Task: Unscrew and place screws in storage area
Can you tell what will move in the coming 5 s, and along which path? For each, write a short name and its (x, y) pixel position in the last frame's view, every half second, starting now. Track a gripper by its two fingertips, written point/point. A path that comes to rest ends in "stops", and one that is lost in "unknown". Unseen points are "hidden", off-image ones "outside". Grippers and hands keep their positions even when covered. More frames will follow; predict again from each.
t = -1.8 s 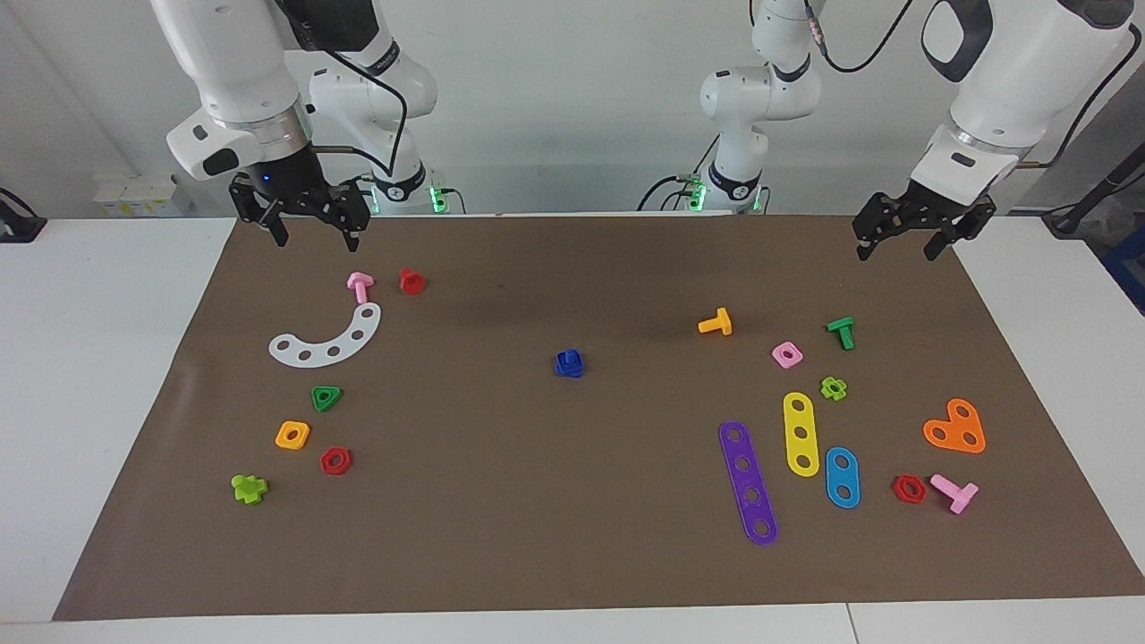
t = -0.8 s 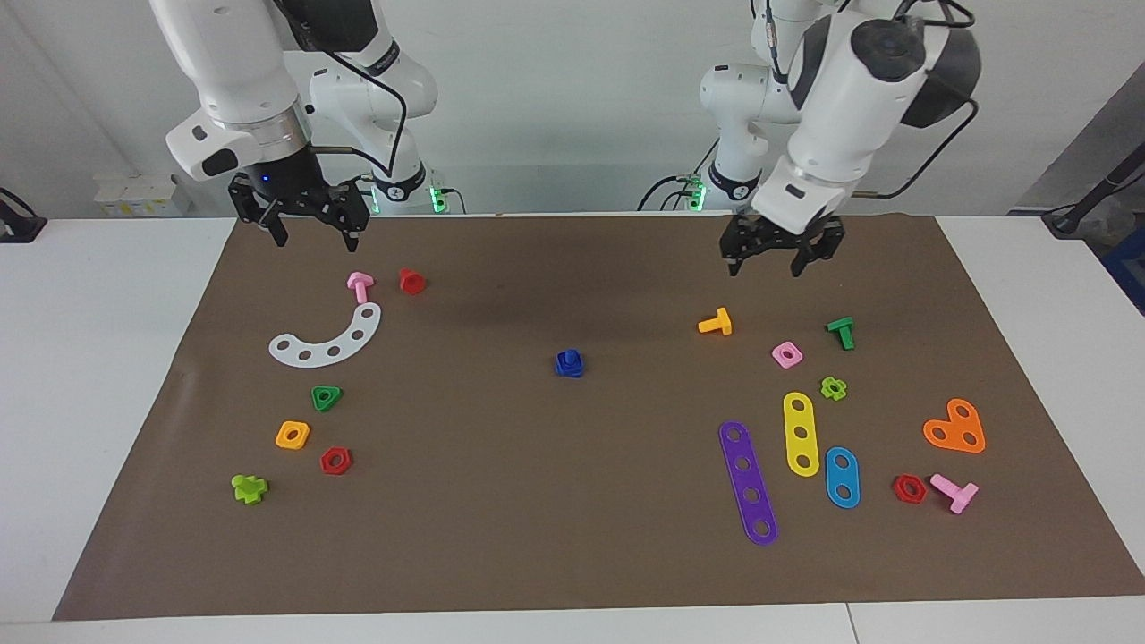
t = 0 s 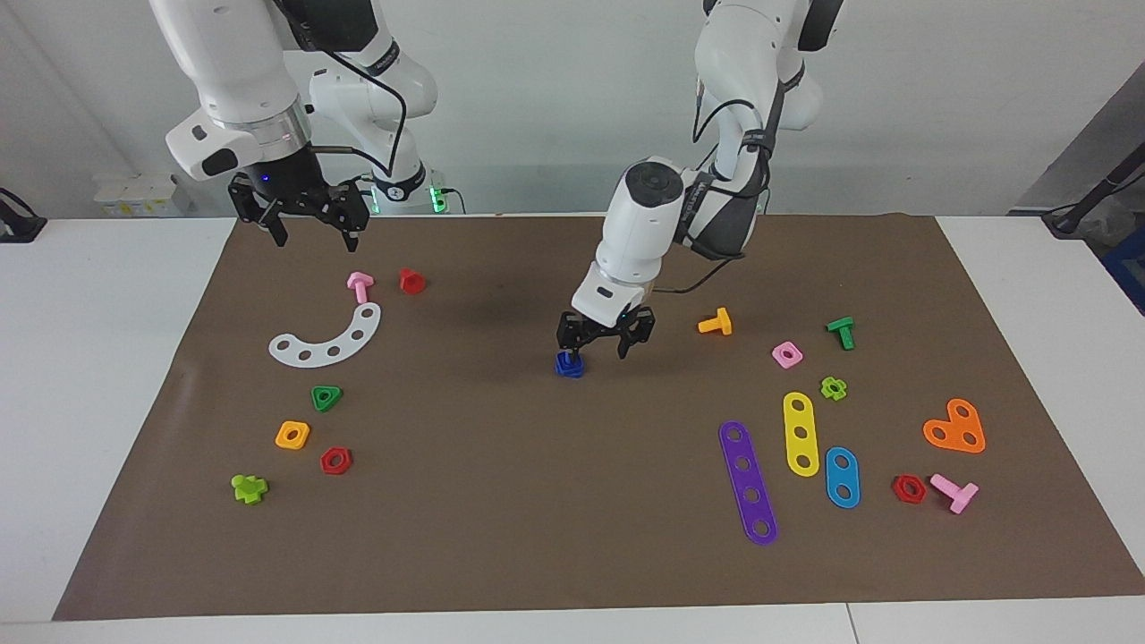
blue square nut: (569, 361) (569, 361) (571, 361) (574, 359) (580, 350) (669, 381) (728, 390) stops
robot's left gripper: (571, 359)/(616, 355) (553, 368)/(592, 366) (556, 365)/(586, 363) (560, 365)/(583, 364) (564, 356)/(589, 354) (651, 382)/(677, 379) (718, 392)/(742, 394) (715, 378)/(746, 381) (724, 371)/(772, 375) (829, 346)/(880, 352) (887, 281)/(946, 284)
robot's right gripper: (286, 241)/(351, 247) (286, 242)/(351, 247) (286, 242)/(351, 247) (285, 242)/(351, 247) (285, 241)/(350, 247) (312, 265)/(375, 268) (438, 300)/(494, 301) (510, 339)/(559, 339) (544, 363)/(588, 364) (561, 377)/(585, 377) (562, 376)/(585, 376)

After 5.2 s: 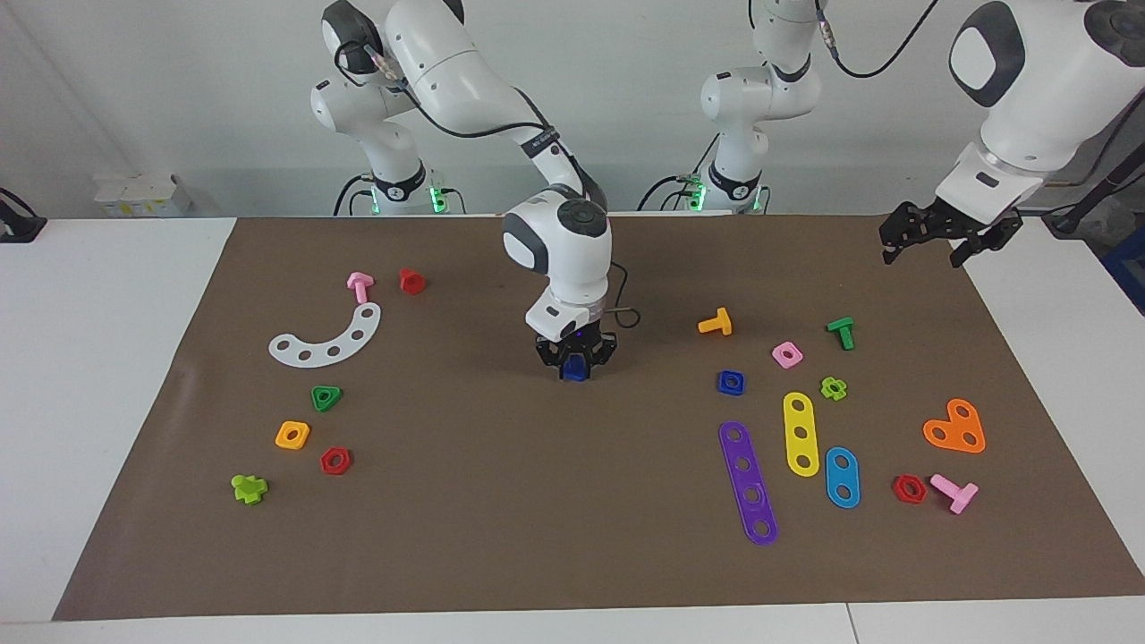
blue screw: (574, 367) (574, 367) (574, 367) (574, 367) (574, 367) (497, 373) (416, 385) (377, 395) stops
robot's left gripper: (887, 258)/(950, 260) (888, 236)/(953, 239) (875, 245)/(937, 250) (875, 239)/(937, 244) (883, 231)/(947, 236) (892, 253)/(956, 258) (877, 248)/(940, 254) (873, 245)/(934, 252) (882, 256)/(945, 260) stops
robot's right gripper: (561, 376)/(585, 375) (560, 373)/(584, 373) (559, 372)/(583, 372) (564, 367)/(586, 367) (570, 365)/(579, 365) (500, 369)/(510, 370) (403, 382)/(413, 383) (368, 391)/(378, 392) (355, 395)/(386, 400) (313, 360)/(367, 368) (264, 265)/(327, 276)

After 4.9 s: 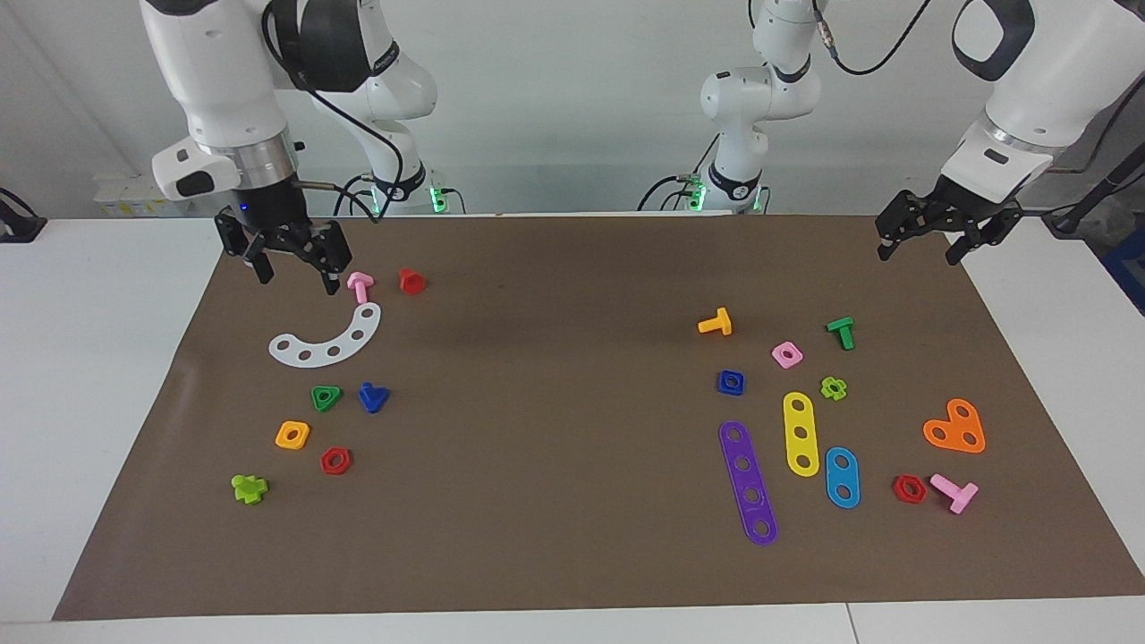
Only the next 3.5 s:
robot's right gripper: (271, 281)/(333, 291) (251, 244)/(315, 256) (255, 246)/(319, 257) (254, 245)/(318, 257) (256, 247)/(320, 257) (264, 240)/(329, 249) stops

